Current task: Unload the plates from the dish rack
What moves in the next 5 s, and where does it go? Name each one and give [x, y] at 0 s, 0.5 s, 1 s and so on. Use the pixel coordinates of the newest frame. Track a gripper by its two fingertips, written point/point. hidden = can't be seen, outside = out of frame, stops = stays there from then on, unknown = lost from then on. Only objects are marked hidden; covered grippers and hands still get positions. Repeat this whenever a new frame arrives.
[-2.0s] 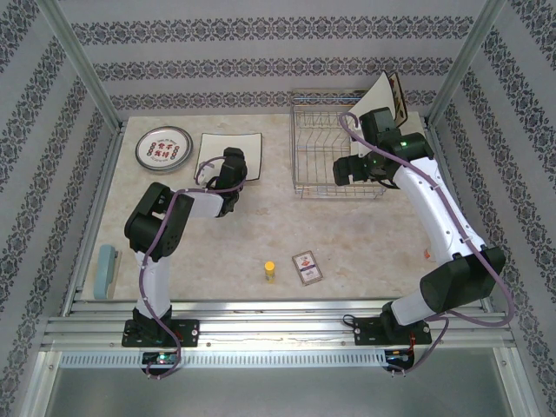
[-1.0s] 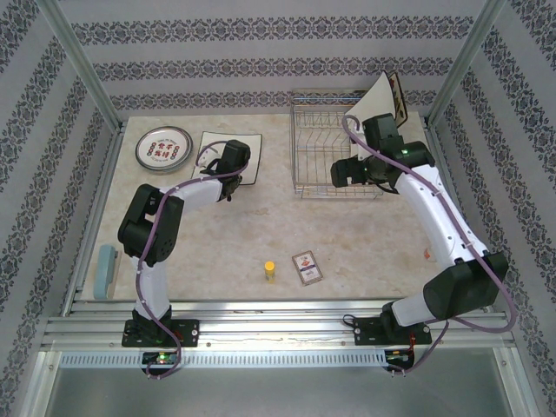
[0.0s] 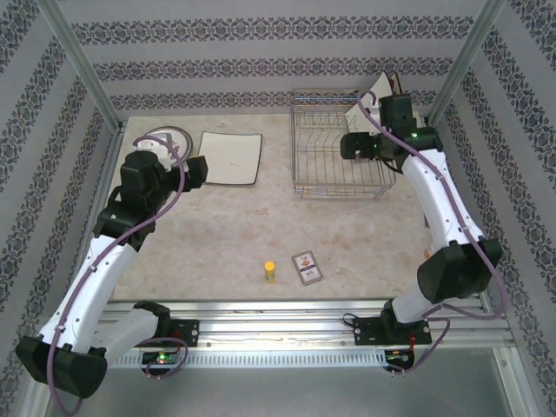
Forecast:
white square plate: [372, 115] [372, 115] [372, 115] [372, 115] [372, 115] [371, 115] [369, 114] [366, 111] [362, 105] [358, 98] [334, 109]
robot's left gripper: [164, 160]/[199, 159] [165, 185]/[197, 182] [171, 186]/[201, 184] [170, 183]/[201, 182] [171, 183]/[201, 182] [171, 183]/[201, 182] [171, 183]/[201, 182] [170, 183]/[201, 182] [169, 186]/[200, 185] [167, 162]/[199, 163] [172, 169]/[203, 170]
robot's right gripper: [349, 148]/[381, 147] [366, 113]/[397, 115] [369, 106]/[396, 108] [370, 105]/[397, 107] [374, 100]/[403, 102] [373, 106]/[397, 108] [377, 111]/[390, 113] [378, 108]/[380, 108] [377, 108]/[379, 109] [378, 95]/[381, 95] [360, 103]/[362, 104]

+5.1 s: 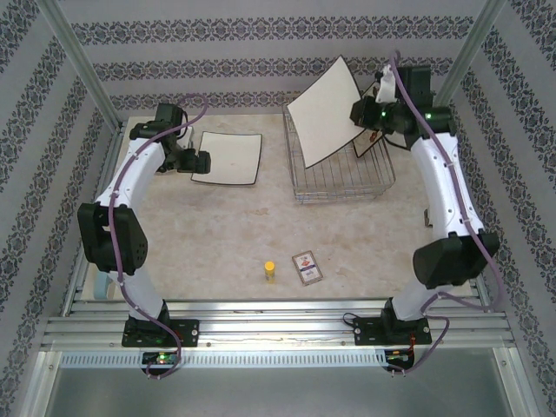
white square plate: [328, 112] [303, 143] [280, 142] [260, 140] [257, 135] [256, 137] [247, 134] [221, 141] [218, 149] [220, 145] [223, 148]
robot's left gripper: [172, 168]/[203, 169] [204, 159]/[227, 154] [233, 155]/[241, 144] [237, 150]/[241, 141] [239, 151]/[241, 146] [240, 154]/[240, 153] [233, 149]/[233, 148] [206, 158]/[206, 157] [217, 167]/[217, 166] [219, 165]/[220, 164] [224, 167]/[224, 166]
robot's right gripper: [354, 112]/[356, 112] [331, 149]/[332, 150] [308, 146]/[309, 147] [292, 144]/[293, 145] [289, 138]/[290, 139] [289, 140]/[289, 141] [297, 118]/[305, 133] [324, 125]/[341, 137] [327, 140]/[346, 151] stops

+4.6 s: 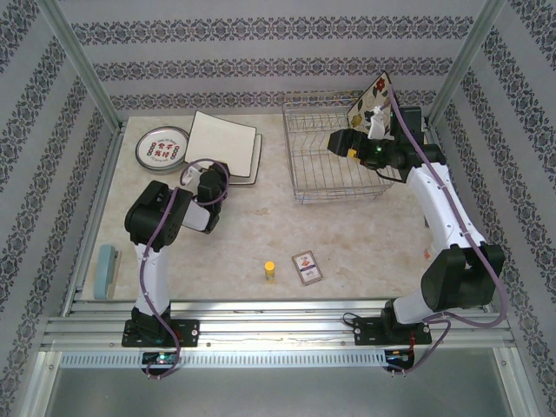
white square plate: [221, 144] [224, 149] [224, 151] [227, 150] [228, 155] [228, 156] [229, 157] [230, 157] [231, 157] [234, 153] [236, 150]
robot's left gripper: [220, 164]/[220, 163] [224, 168]/[224, 166] [225, 169]/[225, 168] [226, 169]/[226, 168] [225, 173]/[226, 170] [223, 175]/[230, 158] [218, 180]/[231, 162] [215, 185]/[234, 170] [208, 183]/[229, 170] [215, 179]/[236, 166] [218, 179]/[240, 165]

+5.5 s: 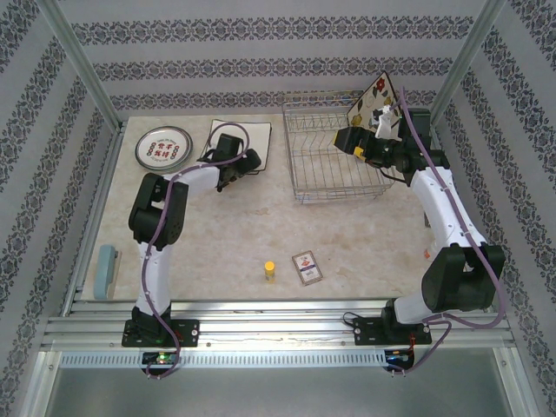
floral square plate: [375, 114] [375, 114] [375, 114] [375, 114] [375, 114] [368, 111] [366, 110] [368, 111] [370, 113] [385, 89] [333, 109]
robot's left gripper: [232, 175]/[254, 161] [246, 175]/[270, 165] [175, 150]/[207, 148] [166, 166]/[197, 166] [167, 166]/[198, 166] [166, 169]/[197, 169] [165, 169]/[196, 169] [164, 169]/[195, 169] [161, 165]/[192, 165] stops
robot's right gripper: [335, 140]/[353, 150] [343, 138]/[363, 149] [375, 104]/[406, 110] [385, 102]/[410, 105] [386, 106]/[397, 108] [382, 105]/[385, 106] [381, 104]/[383, 104] [383, 104]/[385, 104] [383, 103]/[385, 103] [399, 82]/[402, 83] [360, 99]/[362, 99]

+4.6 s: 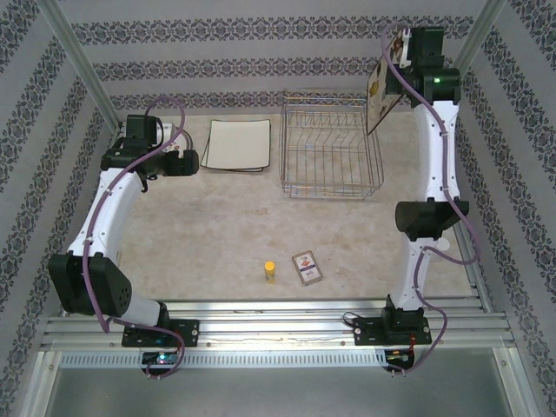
floral square plate: [388, 83] [322, 114] [288, 133] [265, 128] [249, 134] [248, 136] [243, 135] [231, 135] [227, 139] [228, 134] [228, 134]
robot's left gripper: [160, 163]/[192, 163] [159, 167]/[191, 167] [184, 159]/[211, 154] [215, 150]/[226, 139] [222, 148]/[226, 141] [224, 146]/[224, 146] [223, 153]/[224, 152] [207, 146]/[208, 145] [225, 159]/[225, 158] [219, 152]/[219, 151] [225, 153]/[225, 152]
robot's right gripper: [401, 77]/[403, 77] [347, 113]/[348, 113] [322, 135]/[322, 135] [298, 130]/[298, 131] [284, 130]/[285, 131] [283, 132]/[283, 133] [283, 118]/[291, 130] [335, 121]/[360, 131] [353, 160]/[384, 165] [353, 165]/[385, 169] [352, 166]/[384, 170]

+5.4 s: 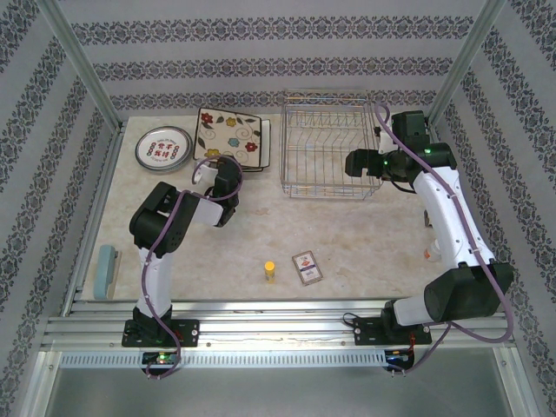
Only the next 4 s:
floral square plate: [228, 137] [233, 144] [236, 144] [235, 146] stops
robot's left gripper: [225, 157]/[225, 156] [231, 161]/[231, 160] [234, 160]/[234, 159] [234, 163]/[234, 153] [237, 166]/[240, 142] [236, 177]/[243, 152] [222, 162]/[241, 142] [166, 187]/[201, 188] [155, 207]/[185, 204]
robot's right gripper: [352, 167]/[383, 171] [351, 168]/[382, 172] [350, 168]/[381, 172] [349, 170]/[380, 174] [351, 170]/[381, 174] [351, 169]/[381, 173] [356, 174]/[387, 176] [354, 217]/[385, 212] [356, 201]/[385, 199]

